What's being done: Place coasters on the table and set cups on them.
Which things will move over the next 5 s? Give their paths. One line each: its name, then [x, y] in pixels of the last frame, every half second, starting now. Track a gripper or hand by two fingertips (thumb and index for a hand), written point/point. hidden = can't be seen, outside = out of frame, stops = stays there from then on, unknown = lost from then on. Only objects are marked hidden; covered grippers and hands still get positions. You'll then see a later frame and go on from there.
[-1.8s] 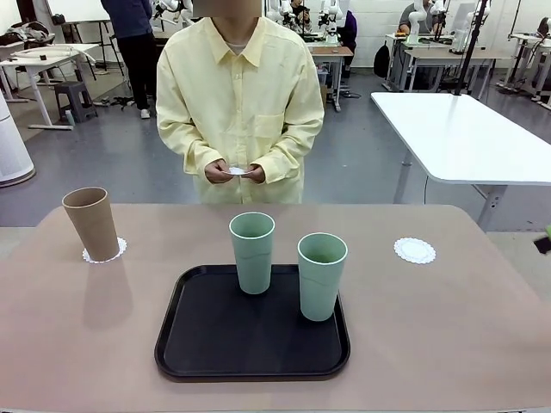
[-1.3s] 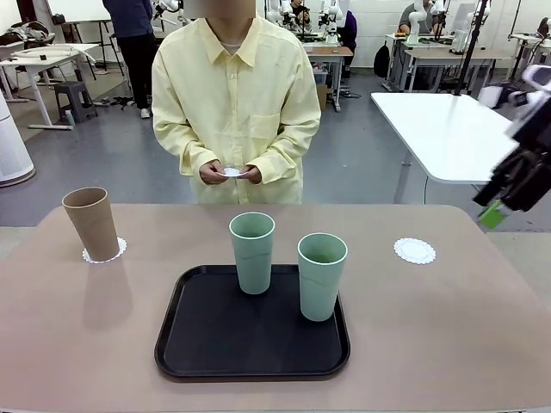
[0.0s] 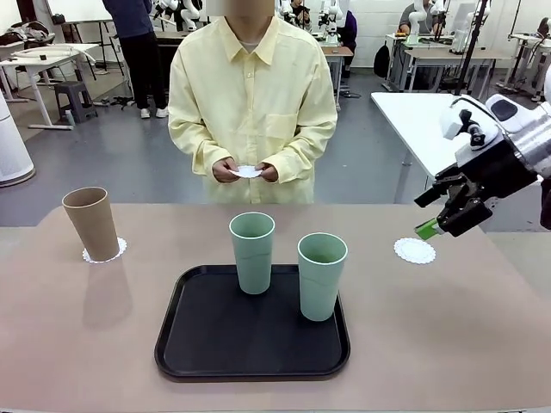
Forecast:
robot's right gripper: [417, 205]/[418, 234] [394, 221]/[398, 251] [387, 243]/[393, 272] [380, 245]/[388, 276] [364, 256]/[370, 284] [346, 264]/[354, 292] [337, 269]/[345, 296] [326, 268]/[334, 296] [318, 269]/[326, 297] [309, 269]/[317, 298] [305, 283]/[306, 287]

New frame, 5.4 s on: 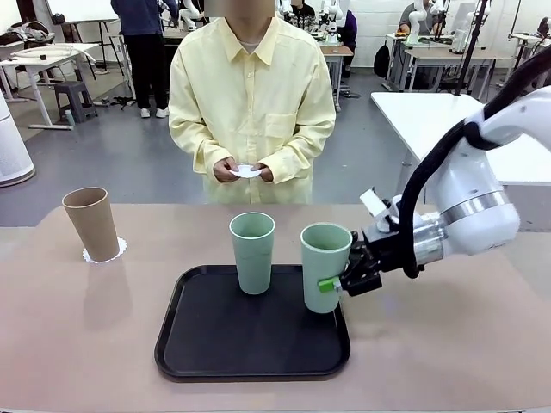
green cup: [325, 266] [346, 195] [348, 177] [379, 163] [432, 137] [453, 127] [474, 117] [472, 122] [443, 177] [430, 203] [428, 212]
robot's right gripper: [312, 258]/[319, 283] [333, 185]/[337, 208] [332, 176]/[336, 200] [340, 173]/[347, 197] [440, 124]/[442, 137] [461, 115]/[462, 129] [461, 117]/[462, 130] [456, 126]/[457, 139] [430, 180]/[430, 194] [419, 201]/[422, 215] [415, 210]/[420, 223]

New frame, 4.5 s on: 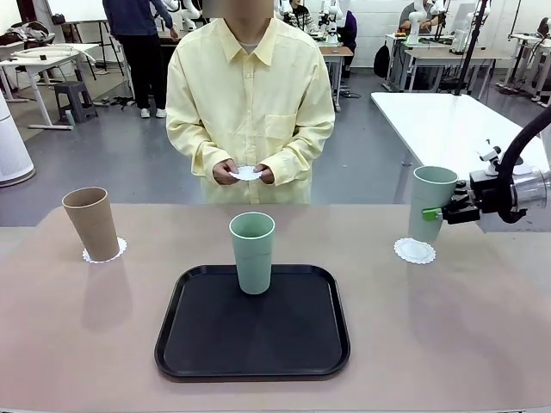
green cup: [430, 203] [428, 212] [425, 220] [424, 224] [425, 224] [425, 224] [426, 224] stops
robot's right gripper: [419, 201]/[422, 215] [415, 210]/[420, 223] [413, 218]/[418, 232] [412, 219]/[418, 235] [413, 219]/[419, 236] [414, 219]/[420, 238] [420, 228]/[426, 246] [446, 224]/[450, 242] [482, 208]/[484, 224] [501, 155]/[480, 167] [499, 155]/[472, 167]

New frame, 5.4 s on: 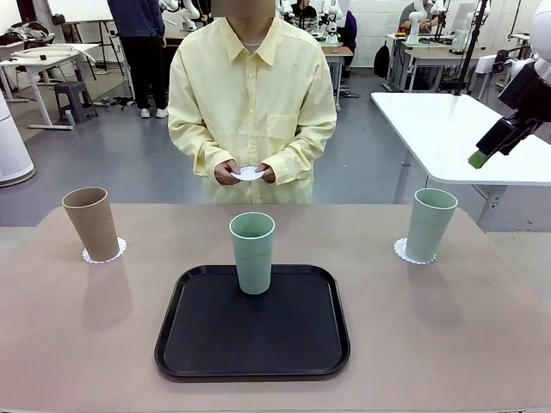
white paper coaster: [248, 173] [248, 173] [248, 173] [249, 172] [249, 172] [251, 176] [255, 185] [257, 233] stops
hand on the left: [239, 173]/[240, 180] [239, 172]/[241, 179] [240, 172]/[241, 179] [240, 171]/[242, 179] [241, 171]/[242, 178] [241, 175]/[243, 181] [240, 185]/[243, 189] [242, 219]/[238, 226] [244, 214]/[230, 221] [250, 187]/[249, 195] [252, 175]/[258, 184]
hand on the right: [256, 170]/[258, 176] [257, 170]/[258, 176] [257, 170]/[259, 176] [257, 170]/[259, 176] [257, 169]/[260, 176] [258, 168]/[259, 175] [260, 166]/[256, 173] [263, 163]/[261, 170] [261, 163]/[257, 170] [250, 165]/[245, 174] [243, 168]/[238, 177]
robot's right gripper: [501, 152]/[474, 164] [500, 152]/[473, 164] [544, 187]/[515, 170] [546, 202]/[540, 166] outside stops

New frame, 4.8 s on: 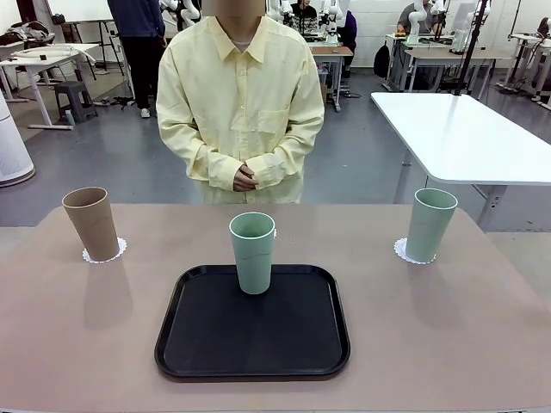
hand on the left: [252, 174]/[258, 182] [252, 177]/[257, 187] [256, 185]/[261, 196] outside outside outside outside outside outside outside outside
robot's right gripper: outside outside [474, 139]/[452, 128] [366, 199]/[348, 212] [357, 212]/[341, 229] [353, 209]/[339, 227] [314, 198]/[308, 228] [321, 216]/[323, 250] [319, 231]/[322, 261] [318, 228]/[320, 257] [312, 224]/[314, 253]

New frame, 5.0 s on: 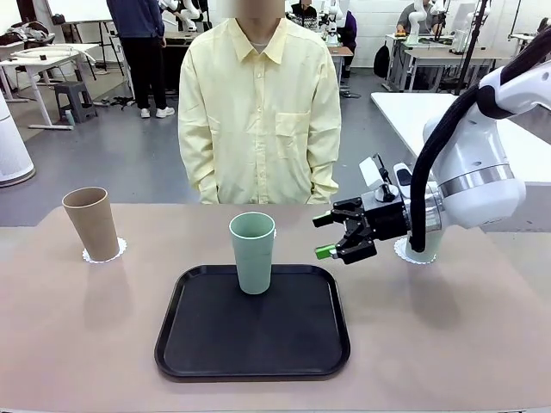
green cup: [253, 251] [253, 251] [253, 251] [253, 251] [252, 251] [249, 250] [247, 244] [247, 236] [248, 213] [250, 193] [256, 188]
robot's right gripper: [312, 224]/[314, 253] [279, 233]/[281, 260] [273, 236]/[274, 263] [269, 240]/[271, 266] [260, 242]/[261, 268] [250, 244]/[253, 270] [244, 251]/[246, 267] [245, 246]/[249, 269] [248, 207]/[251, 231] [251, 192]/[252, 213] [254, 190]/[255, 210]

